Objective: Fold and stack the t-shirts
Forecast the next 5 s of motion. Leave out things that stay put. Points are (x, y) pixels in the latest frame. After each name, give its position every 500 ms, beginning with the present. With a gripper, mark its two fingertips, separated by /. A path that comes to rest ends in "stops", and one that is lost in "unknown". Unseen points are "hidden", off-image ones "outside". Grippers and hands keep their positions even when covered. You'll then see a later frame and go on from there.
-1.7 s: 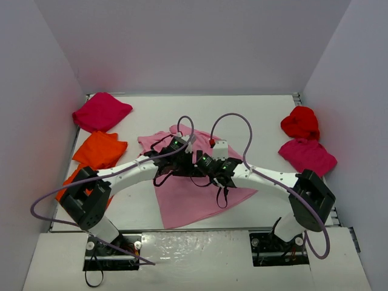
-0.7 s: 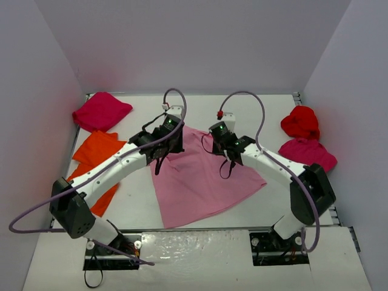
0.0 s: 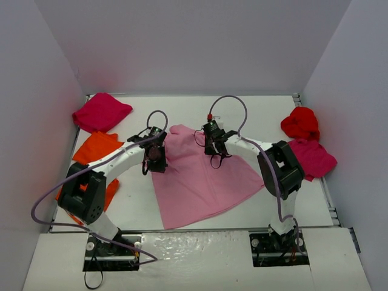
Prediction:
light pink t-shirt: (195, 176) (196, 176) (198, 177) (198, 178) (198, 178) (198, 178) (198, 178) (199, 175) (202, 166) (209, 152) (214, 148)
robot's left gripper: (162, 170)/(163, 170) (176, 177)/(177, 176) (178, 179)/(179, 179) (171, 159)/(172, 159) (177, 179)/(178, 178) (183, 194)/(184, 194) (185, 200)/(186, 199) (188, 201)/(189, 201) (187, 198)/(188, 198) (178, 190)/(180, 190) (176, 188)/(178, 188)
robot's right gripper: (208, 151)/(210, 152) (207, 157)/(208, 157) (211, 160)/(212, 160) (216, 158)/(217, 158) (229, 177)/(231, 178) (235, 186)/(237, 186) (232, 185)/(233, 186) (237, 178)/(239, 178) (233, 157)/(235, 157) (239, 133)/(240, 134) (234, 115)/(236, 115)

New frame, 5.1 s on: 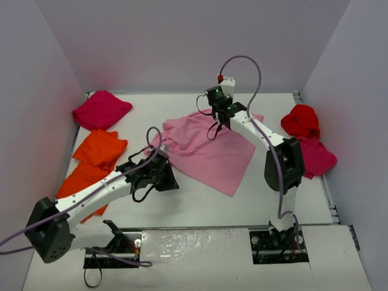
light pink t-shirt: (214, 147) (214, 149) (216, 151) (218, 157) (220, 164) (220, 169) (219, 166) (220, 161) (223, 152) stops
robot's left gripper: (176, 188)/(178, 188) (179, 190)/(181, 189) (178, 176)/(180, 176) (176, 171)/(178, 171) (171, 172)/(173, 172) (166, 174)/(167, 174) (160, 178)/(161, 177) (157, 180)/(158, 180) (156, 180)/(157, 180) (150, 175)/(152, 175) (142, 177)/(144, 176)
robot's right gripper: (222, 113)/(224, 113) (217, 177)/(219, 177) (211, 179)/(213, 179) (217, 189)/(219, 190) (216, 205)/(218, 205) (237, 145)/(239, 145) (241, 145)/(242, 146) (241, 132)/(243, 133) (242, 121)/(248, 123) (170, 125)/(180, 124) (174, 134)/(182, 133)

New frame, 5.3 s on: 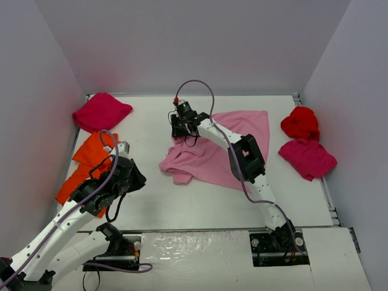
light pink t-shirt: (223, 150) (223, 150) (219, 149) (216, 147) stops
robot's left gripper: (143, 178)/(144, 177) (145, 177)/(147, 177) (147, 177)/(148, 177) (148, 180)/(149, 179) (148, 180)/(149, 179) (147, 181)/(148, 181) (153, 176)/(154, 176) (162, 161)/(163, 161) stops
robot's right gripper: (172, 136)/(178, 136) (177, 141)/(179, 141) (172, 127)/(174, 126) (183, 112)/(184, 112) (175, 102)/(177, 102) (155, 112)/(172, 109) (167, 134)/(176, 131) (183, 189)/(195, 186) (182, 188)/(194, 185) (180, 192)/(192, 189) (184, 186)/(197, 184)

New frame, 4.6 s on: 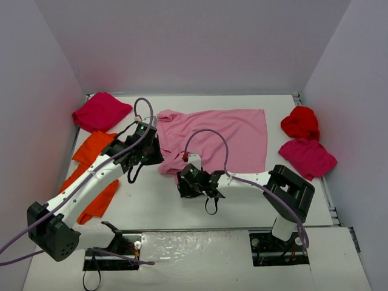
light pink t-shirt: (213, 147) (213, 147) (213, 147) (213, 147) (215, 149) (218, 155) (218, 159) (217, 160) stops
robot's left gripper: (161, 159)/(162, 159) (161, 161)/(163, 161) (162, 162)/(164, 161) (163, 162)/(164, 162) (164, 162)/(165, 162) (165, 163)/(166, 163) (166, 163)/(167, 163) (165, 165)/(167, 165) (178, 179)/(179, 179) (182, 169)/(184, 168) (175, 167)/(176, 167)
robot's right gripper: (180, 191)/(192, 188) (185, 186)/(197, 184) (179, 180)/(191, 179) (186, 181)/(188, 181) (184, 176)/(186, 176) (187, 174)/(189, 174) (180, 192)/(201, 187) (174, 175)/(192, 170) (180, 177)/(185, 175) (190, 176)/(191, 176) (205, 177)/(207, 176)

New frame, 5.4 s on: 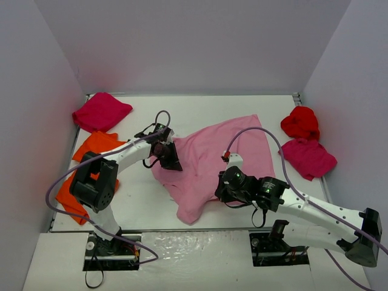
light pink t-shirt: (217, 168) (218, 172) (218, 173) (218, 173) (218, 173) (218, 172) (216, 170) (214, 165) (213, 163) (212, 162) (213, 159)
robot's left gripper: (181, 170)/(182, 169) (183, 161)/(185, 161) (174, 170)/(175, 169) (171, 171)/(173, 171) (180, 162)/(182, 161) (182, 168)/(183, 168) (180, 153)/(181, 152) (178, 144)/(180, 143) (167, 143)/(168, 142) (166, 157)/(167, 157) (169, 149)/(171, 149)
robot's right gripper: (215, 194)/(217, 194) (217, 208)/(233, 206) (215, 180)/(217, 179) (207, 161)/(208, 161) (203, 152)/(204, 152) (200, 156)/(202, 156) (201, 158)/(202, 157) (195, 160)/(197, 160) (197, 172)/(199, 172) stops

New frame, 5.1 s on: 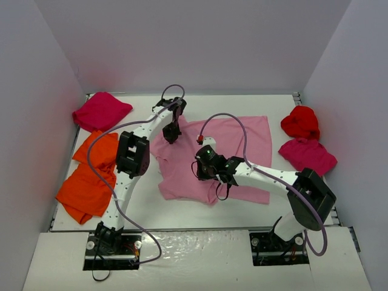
light pink t-shirt: (213, 158) (210, 153) (209, 152) (209, 153) (208, 153) (206, 165) (205, 168) (204, 168) (204, 168) (206, 164) (207, 161)
robot's left gripper: (169, 144)/(171, 144) (164, 135)/(165, 134) (165, 135)/(166, 135) (165, 135)/(167, 135) (166, 135)/(168, 134) (168, 136)/(169, 135) (168, 136)/(169, 136) (167, 131)/(169, 131) (192, 161)/(193, 161) (194, 153)/(195, 152) (188, 137)/(190, 136)
robot's right gripper: (197, 174)/(198, 174) (195, 175)/(209, 174) (188, 169)/(194, 168) (188, 169)/(190, 169) (176, 198)/(177, 197) (165, 231)/(167, 230) (167, 221)/(176, 215) (211, 194)/(213, 194) (212, 194)/(214, 194) (211, 191)/(213, 191) (214, 191)/(216, 191)

